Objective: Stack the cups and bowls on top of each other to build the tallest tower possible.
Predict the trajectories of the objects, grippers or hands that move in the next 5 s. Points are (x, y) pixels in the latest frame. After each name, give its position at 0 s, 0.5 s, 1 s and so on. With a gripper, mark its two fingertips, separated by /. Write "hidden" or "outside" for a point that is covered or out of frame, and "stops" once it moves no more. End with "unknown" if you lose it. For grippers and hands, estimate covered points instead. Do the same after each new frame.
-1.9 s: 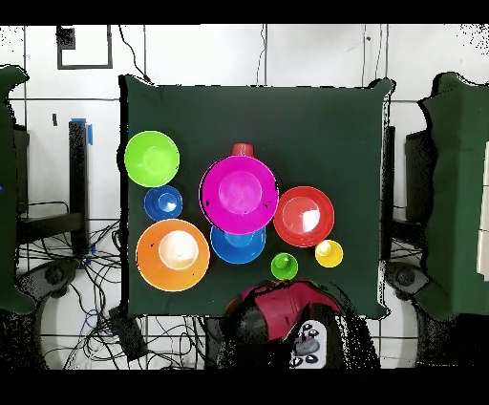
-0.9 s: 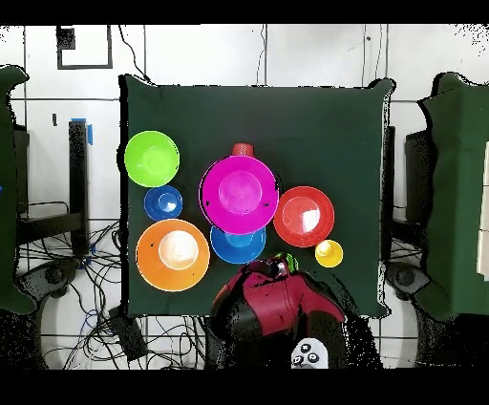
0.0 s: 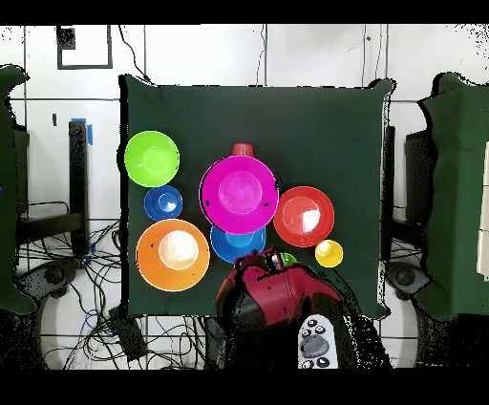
gripper: (257, 251)/(271, 247) (255, 255)/(269, 251) (258, 256)/(272, 252) (266, 259)/(280, 255) (272, 260)/(286, 256) (279, 256)/(293, 253) (272, 250)/(286, 247) (268, 250)/(282, 247) (266, 251)/(280, 248) (265, 253)/(279, 250) (263, 256)/(277, 252)

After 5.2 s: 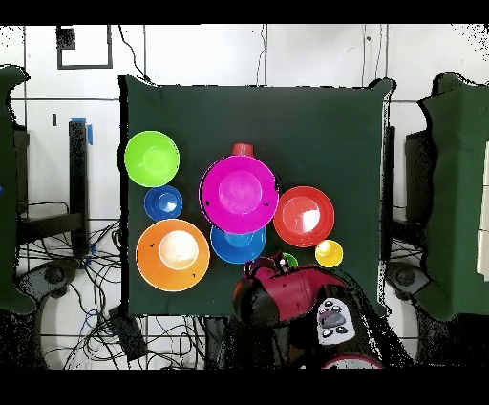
gripper: (262, 257)/(275, 254) (260, 258)/(274, 255) (260, 258)/(273, 255) (262, 261)/(276, 258) (265, 264)/(279, 261) (265, 271)/(279, 268) (264, 273)/(278, 269) (265, 273)/(279, 270) (267, 273)/(280, 270) (268, 267)/(275, 266) (269, 262)/(269, 262)

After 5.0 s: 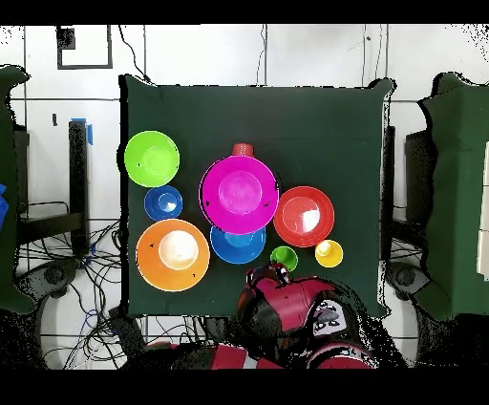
small green cup: (283, 259) (282, 258) (284, 255) (284, 254) (284, 252) (283, 250) (281, 246) (280, 249) (280, 251) (274, 249) (256, 238)
gripper: (269, 262)/(269, 262) (269, 262)/(269, 262) (269, 258)/(269, 258) (270, 256)/(270, 256) (268, 256)/(268, 256) (267, 252)/(267, 252) (266, 247)/(266, 247) (263, 249)/(263, 249) (262, 250)/(262, 250) (258, 249)/(258, 249) (239, 241)/(239, 241)

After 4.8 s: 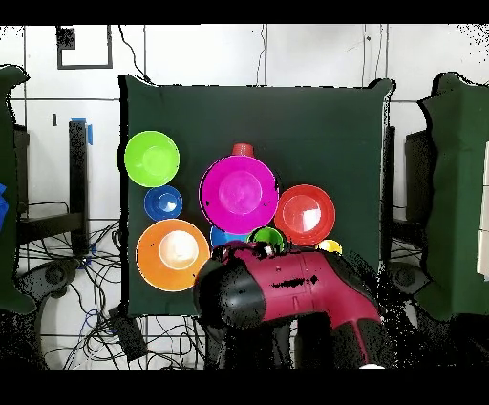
small green cup: (266, 245) (242, 229) (227, 210) hidden hidden hidden hidden hidden hidden (243, 180) (245, 179)
gripper: (247, 244)/(247, 244) (223, 231)/(223, 231) (211, 213)/(211, 213) (214, 205)/(214, 205) (218, 206)/(218, 206) (221, 201)/(221, 201) (224, 200)/(224, 200) (221, 198)/(221, 198) (222, 193)/(222, 193) (227, 186)/(227, 186) (230, 184)/(230, 184)

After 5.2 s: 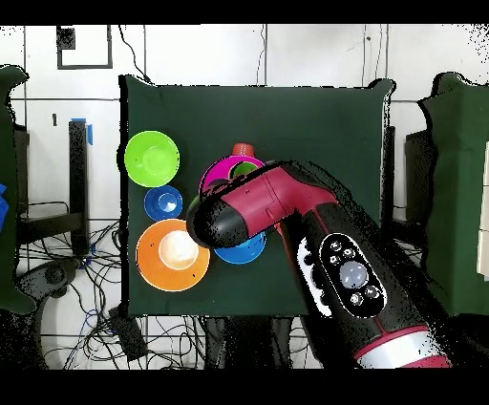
small green cup: (246, 178) (247, 178) (244, 177) (243, 177) (242, 177) (239, 178) (236, 180) (240, 184) (244, 187) (245, 186) (242, 183)
gripper: (230, 184)/(230, 184) (232, 183)/(232, 183) (229, 184)/(229, 184) (228, 184)/(228, 184) (228, 184)/(228, 184) (223, 185)/(223, 185) (222, 186)/(222, 186) (225, 191)/(225, 191) (230, 194)/(230, 194) (229, 192)/(229, 192) (227, 188)/(227, 188)

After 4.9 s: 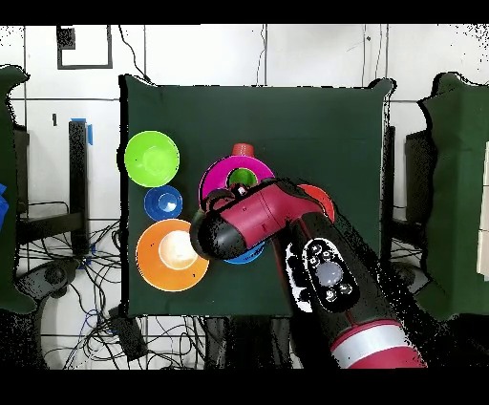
gripper: (227, 188)/(227, 188) (227, 189)/(227, 189) (226, 194)/(226, 194) (226, 195)/(226, 195) (222, 198)/(230, 194) (219, 200)/(233, 193) (219, 199)/(233, 193) (221, 197)/(236, 190) (214, 204)/(230, 196) (206, 223)/(221, 215) (204, 235)/(218, 227)

